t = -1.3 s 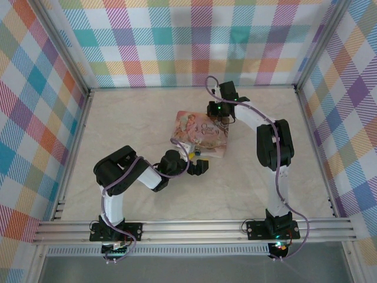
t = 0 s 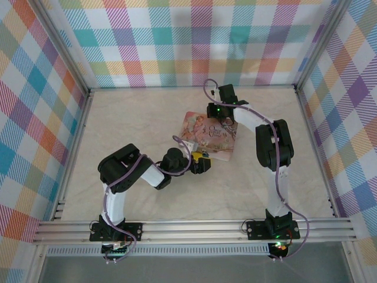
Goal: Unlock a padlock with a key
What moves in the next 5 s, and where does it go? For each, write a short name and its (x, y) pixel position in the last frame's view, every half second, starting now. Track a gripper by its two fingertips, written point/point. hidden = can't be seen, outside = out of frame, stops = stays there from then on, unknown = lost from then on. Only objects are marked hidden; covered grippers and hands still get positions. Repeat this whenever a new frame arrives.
pink storybook-print box: (209, 136) (210, 136) (212, 137) (214, 137) (215, 137) (216, 136) (217, 135) (216, 134) (215, 134) (212, 133) (207, 132)
small padlock: (205, 154) (208, 155) (211, 155) (214, 156) (214, 155) (215, 154) (216, 153) (216, 153) (215, 152) (213, 151) (210, 149)
robot's left gripper: (201, 151)/(211, 157) (205, 151)/(213, 156) (209, 154)/(218, 159) (211, 154)/(218, 158) (214, 153)/(221, 157) (212, 151)/(220, 155) (212, 151)/(220, 155) (213, 151)/(221, 155) (214, 151)/(222, 154) (213, 150)/(220, 152) (211, 149)/(216, 150)
robot's right gripper: (210, 110)/(211, 110) (210, 109)/(210, 109) (209, 110)/(209, 110) (209, 110)/(209, 110) (209, 109)/(210, 109) (224, 104)/(224, 104) (254, 116)/(254, 116) (249, 121)/(249, 121) (248, 120)/(248, 120) (246, 121)/(246, 121) (242, 121)/(242, 122)

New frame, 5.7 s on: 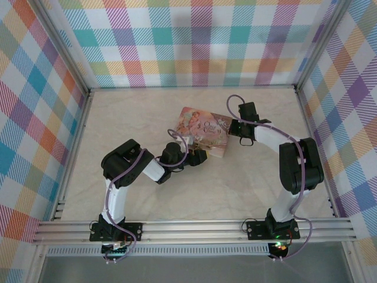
pink storybook-print box: (203, 131) (203, 131) (202, 131) (202, 131) (201, 131) (201, 131) (200, 130) (197, 128) stops
robot's left gripper: (202, 149)/(207, 150) (198, 149)/(203, 150) (196, 150)/(202, 150) (194, 150)/(199, 150) (195, 150)/(198, 150) (194, 149)/(197, 149) (196, 148)/(197, 148) (195, 147)/(196, 147) (194, 149)/(195, 148) (196, 143)/(197, 143) (198, 141)/(199, 141)
robot's right gripper: (237, 128)/(237, 128) (237, 128)/(237, 128) (236, 129)/(236, 129) (236, 129)/(236, 129) (235, 129)/(235, 129) (235, 129)/(235, 129) (234, 129)/(235, 129) (228, 121)/(228, 121) (223, 118)/(223, 118) (238, 123)/(238, 123) (238, 127)/(238, 127)

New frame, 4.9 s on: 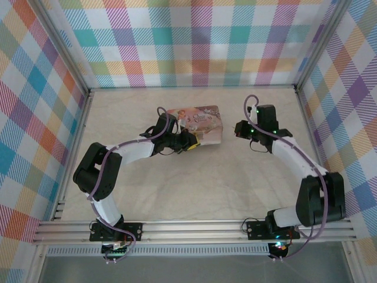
small silver key: hidden (229, 123) (229, 133) (227, 142) (222, 151) (218, 152) (211, 150) (206, 148) (204, 145) stops
robot's right gripper: (239, 126)/(239, 126) (233, 120)/(234, 120) (234, 125)/(234, 126) (232, 144)/(232, 144) (227, 153)/(227, 153) (224, 153)/(224, 153) (215, 149)/(215, 149) (211, 146)/(211, 146) stops

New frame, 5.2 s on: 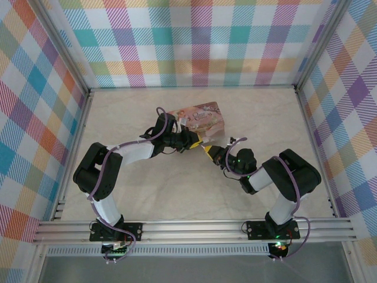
pink storybook-print box: (197, 124) (197, 124) (196, 123) (195, 121) (195, 121) (196, 126) (198, 132) stops
small padlock: (201, 140) (201, 140) (200, 138) (200, 136) (199, 136) (201, 142) (202, 148) (201, 151) hidden hidden hidden
small silver key: (203, 147) (203, 146) (202, 142) (202, 139) (202, 137) (204, 143) (206, 149) (203, 153) hidden hidden hidden
robot's left gripper: (200, 139)/(201, 138) (200, 139)/(201, 139) (201, 139)/(201, 138) (201, 137)/(202, 137) (199, 134)/(200, 133) (200, 138)/(201, 137) (201, 149)/(202, 149) stops
robot's right gripper: (208, 146)/(208, 146) (208, 144)/(208, 144) (208, 143)/(208, 143) (207, 142)/(207, 142) (204, 136)/(204, 136) (204, 139)/(204, 142) (211, 147)/(214, 150) (210, 158)/(217, 157) (202, 158)/(211, 153) (201, 156)/(208, 151) (202, 155)/(207, 152)

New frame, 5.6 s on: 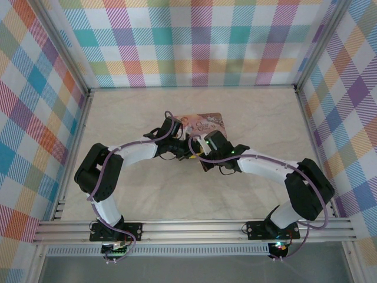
pink storybook-print box: (199, 134) (196, 136) (196, 137) (196, 138) (196, 140) (196, 142) (196, 143) stops
robot's left gripper: (201, 151)/(202, 151) (190, 159)/(196, 157) (177, 150)/(183, 147) (163, 144)/(169, 141) (162, 146)/(169, 144) (163, 147)/(169, 145) stops
robot's right gripper: (203, 156)/(203, 156) (199, 165)/(199, 165) (199, 166)/(199, 165) (199, 165)/(199, 165) (202, 167)/(202, 167) (204, 167)/(204, 167) stops

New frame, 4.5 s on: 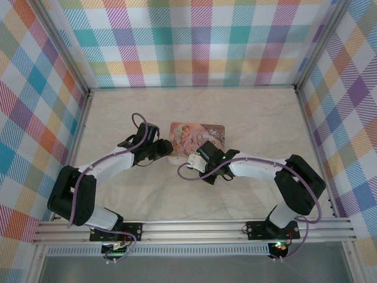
robot's left gripper: (165, 148)/(170, 146) (165, 148)/(170, 146) (165, 148)/(170, 146) (165, 148)/(170, 146) (165, 148)/(170, 146) (165, 148)/(170, 146) (165, 148)/(170, 146) (160, 146)/(170, 143) (157, 144)/(167, 141) (156, 151)/(170, 146) (153, 154)/(170, 148)
robot's right gripper: (204, 171)/(204, 170) (204, 170)/(204, 170) (204, 168)/(205, 168) (204, 167)/(204, 167) (204, 167)/(204, 167) (203, 166)/(203, 166) (200, 168)/(200, 168) (198, 167)/(198, 167) (201, 165)/(201, 164) (226, 148)/(226, 148) (247, 150)/(247, 150)

